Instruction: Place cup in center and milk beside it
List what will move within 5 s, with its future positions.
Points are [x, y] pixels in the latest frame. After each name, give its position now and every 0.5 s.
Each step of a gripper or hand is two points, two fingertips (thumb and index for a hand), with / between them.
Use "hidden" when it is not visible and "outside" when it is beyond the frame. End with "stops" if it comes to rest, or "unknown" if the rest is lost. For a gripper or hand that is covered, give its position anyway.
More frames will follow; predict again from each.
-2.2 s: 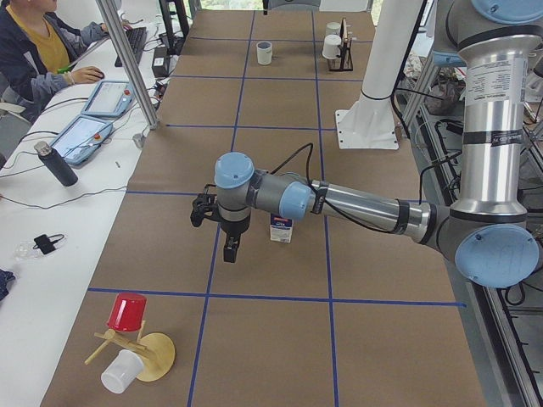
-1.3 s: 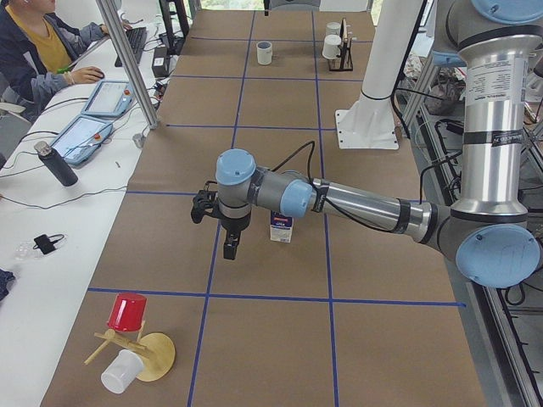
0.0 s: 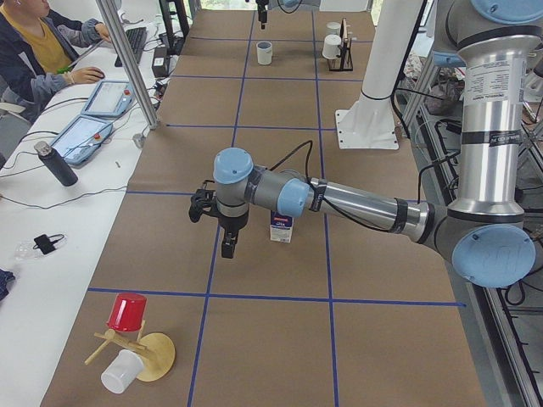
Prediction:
white mug: [265, 53] [265, 53] [265, 53] [265, 53] [263, 54] [262, 61] [262, 79] [261, 96] [262, 105] [263, 112] [264, 115]
hand on the right: [104, 38]/[111, 42] [104, 35]/[111, 37] [104, 31]/[111, 32] [105, 28]/[113, 28] [117, 29]/[124, 28] [124, 30]/[132, 28] stops
robot's right gripper: [262, 29]/[260, 21] [263, 37]/[259, 29] [262, 43]/[259, 35] [261, 47]/[257, 40] [261, 49]/[258, 43] [259, 49]/[259, 48] [259, 67]/[259, 66] [259, 88]/[259, 88] [260, 100]/[260, 100] [262, 105]/[262, 104] [262, 107]/[262, 107]

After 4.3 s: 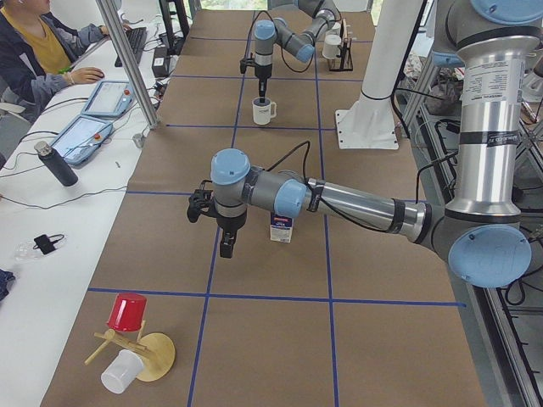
robot's left gripper: [228, 255]/[235, 229] [228, 255]/[235, 229] [228, 255]/[236, 229] [228, 255]/[235, 229] [227, 248]/[232, 222] [239, 219]/[238, 195] [265, 199]/[265, 176] [269, 204]/[274, 182] [270, 210]/[277, 189] stops
robot's right gripper: [261, 103]/[261, 103] [262, 107]/[262, 106] [262, 109]/[262, 108] [259, 112]/[260, 108] [256, 97]/[258, 88] [254, 76]/[256, 69] [254, 74]/[255, 66] [255, 74]/[256, 65] [255, 67]/[255, 58] [256, 63]/[255, 54] [256, 63]/[255, 54]

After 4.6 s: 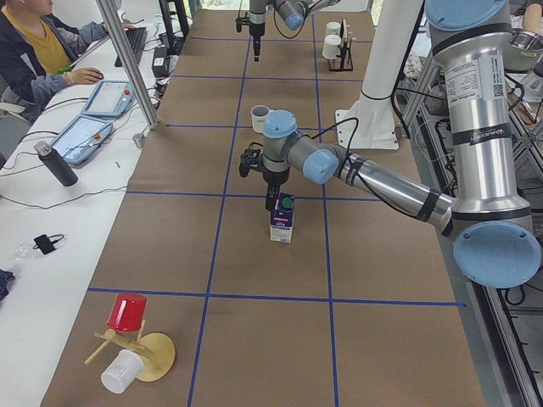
blue and white milk carton: [282, 217] [282, 217] [282, 217] [282, 217] [282, 217] [277, 204] [272, 191] [268, 178] [261, 158] [255, 138] [250, 122]
robot's left gripper: [270, 211]/[275, 189] [270, 211]/[274, 190] [271, 212]/[274, 190] [272, 215]/[275, 193] [276, 214]/[279, 193] [276, 215]/[279, 196] [276, 209]/[278, 193] [263, 175]/[264, 160] [249, 137]/[249, 123] [246, 120]/[245, 108] [246, 115]/[245, 104]
robot's right gripper: [256, 63]/[255, 54] [256, 63]/[255, 54] [256, 63]/[255, 54] [256, 63]/[255, 54] [256, 63]/[255, 54] [256, 63]/[255, 54] [255, 59]/[254, 51] [255, 43]/[254, 35] [261, 27]/[260, 19] [267, 22]/[265, 14] [267, 22]/[265, 13]

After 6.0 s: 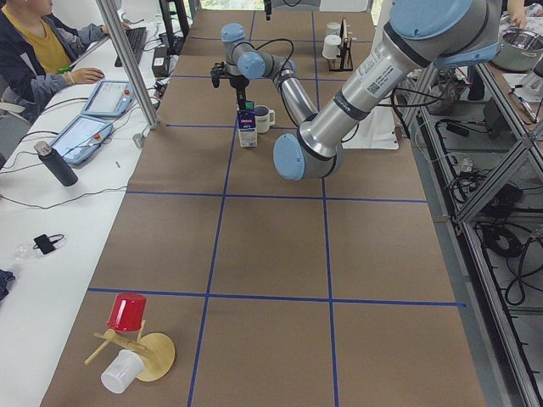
robot's left gripper: [244, 116]/[244, 104] [245, 112]/[244, 97] [240, 117]/[240, 100] [228, 166]/[237, 149] [225, 219]/[236, 199] [225, 248]/[236, 224] [226, 248]/[236, 223] [231, 247]/[239, 221] [240, 261]/[247, 235] [246, 267]/[252, 240] [245, 266]/[252, 239]

